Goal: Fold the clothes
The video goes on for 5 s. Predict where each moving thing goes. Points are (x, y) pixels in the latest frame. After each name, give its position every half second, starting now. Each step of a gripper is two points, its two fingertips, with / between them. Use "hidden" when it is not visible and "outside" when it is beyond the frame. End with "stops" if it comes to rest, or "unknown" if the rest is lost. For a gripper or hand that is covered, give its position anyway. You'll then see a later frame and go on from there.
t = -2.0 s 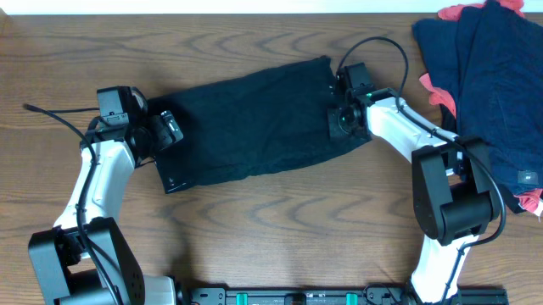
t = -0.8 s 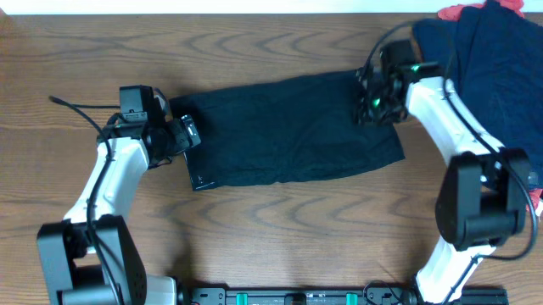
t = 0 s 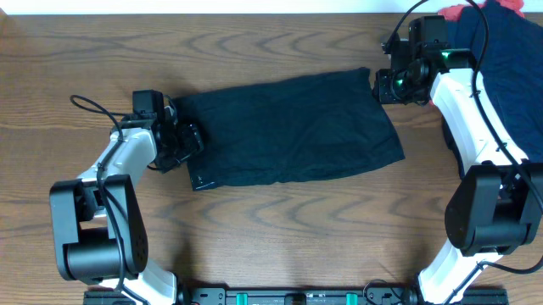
black shorts: (287, 130) (289, 129) (285, 130) (282, 131) (282, 131) (282, 131) (281, 131) (279, 131) (281, 134) (278, 141) (264, 138)
robot's left gripper: (179, 159)/(203, 145) (192, 152)/(206, 144) (181, 153)/(202, 143) (172, 159)/(200, 148) (164, 153)/(193, 142) (166, 157)/(193, 147) (169, 155)/(192, 146) (174, 150)/(189, 143) (184, 149)/(185, 149) (179, 157)/(180, 157) (164, 139)/(165, 138)
robot's right gripper: (375, 93)/(383, 92) (376, 93)/(384, 93) (375, 93)/(384, 93) (375, 93)/(384, 93) (375, 94)/(384, 94) (374, 94)/(386, 94) (374, 93)/(386, 92) (374, 92)/(386, 92) (373, 87)/(383, 87) (354, 96)/(354, 96) (347, 109)/(347, 109)

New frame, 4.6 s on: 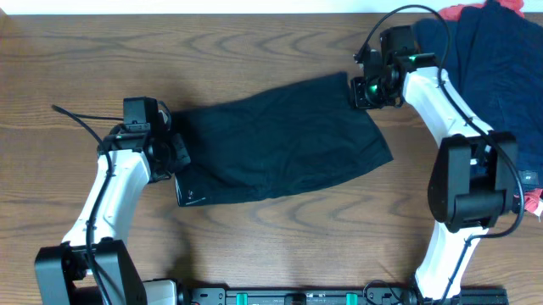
black shorts: (277, 142) (261, 137) (247, 132) (245, 129) (262, 128) (274, 129) (286, 129) (290, 130) stops
robot's left gripper: (178, 160)/(179, 160) (162, 129)/(163, 128) (159, 111)/(160, 110) (161, 107)/(162, 107) (207, 95)/(208, 94) (265, 94)/(266, 94) (299, 104)/(300, 104) (297, 101)/(325, 103) (258, 94)/(291, 92) (212, 110)/(249, 104) (206, 113)/(244, 107)
robot's right gripper: (351, 101)/(351, 101) (343, 112)/(343, 112) (322, 116)/(322, 116) (323, 118)/(323, 118) (323, 124)/(323, 124) (323, 124)/(323, 124) (323, 124)/(323, 124) (323, 124)/(323, 124) (344, 96)/(360, 97) (318, 119)/(351, 116) (318, 130)/(349, 127)

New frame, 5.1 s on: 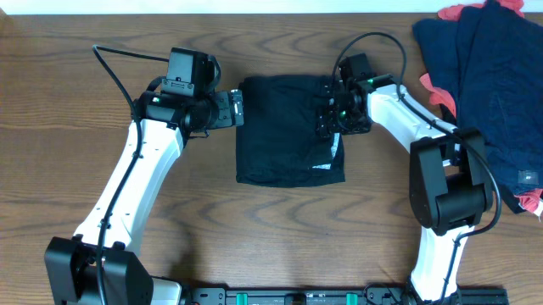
black shorts: (290, 130) (281, 127) (264, 121) (230, 110) (223, 114) (223, 114) (223, 114) (210, 106) (189, 94) (160, 77) (148, 68)
robot's left gripper: (204, 114)/(242, 108) (201, 114)/(239, 109) (194, 114)/(233, 109) (193, 114)/(232, 109) (194, 115)/(232, 109) (245, 117)/(282, 121) (242, 113)/(277, 121) (244, 119)/(269, 130) (227, 105)/(230, 106) (178, 87)/(181, 88) (177, 74)/(180, 75)
robot's right gripper: (318, 131)/(344, 129) (321, 130)/(322, 130) (299, 111)/(299, 111) (255, 109)/(261, 107) (266, 79)/(296, 78) (350, 71)/(378, 79) (363, 77)/(392, 86) (363, 78)/(392, 87) (351, 84)/(381, 89) stops

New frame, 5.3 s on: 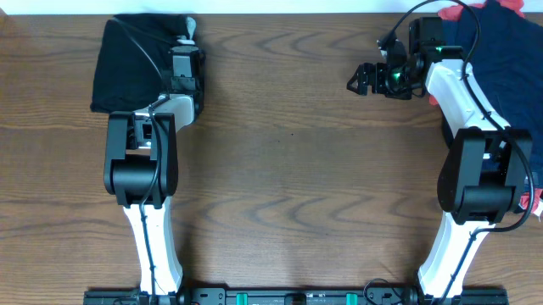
black shorts: (147, 66) (145, 67) (124, 68) stops
robot's left gripper: (174, 75)/(177, 75) (171, 73)/(174, 73) (152, 75)/(155, 75) (158, 78)/(161, 78) (145, 72)/(180, 75) (160, 74)/(202, 75) (173, 80)/(221, 80) stops
robot's right gripper: (349, 85)/(379, 90) (347, 87)/(377, 90) (347, 87)/(377, 90) (348, 87)/(378, 90) (347, 86)/(378, 89) (351, 83)/(385, 85) (395, 46)/(446, 39) (396, 49)/(447, 43) (399, 82)/(453, 67) (381, 157)/(428, 142) (375, 176)/(420, 162)

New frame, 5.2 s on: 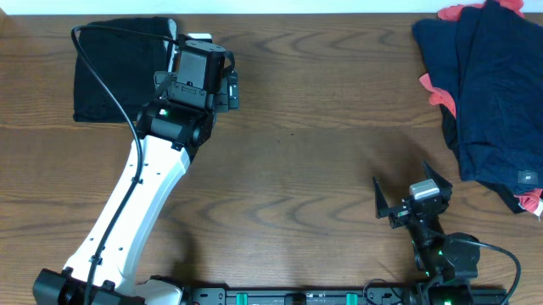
robot's left gripper: (173, 81)/(221, 79) (173, 81)/(221, 79) (173, 81)/(221, 79) (173, 84)/(220, 83) (163, 108)/(208, 101) (150, 155)/(192, 148) (148, 169)/(190, 163) (136, 169)/(180, 162) (138, 172)/(181, 165) (143, 175)/(185, 168) (143, 175)/(185, 169)

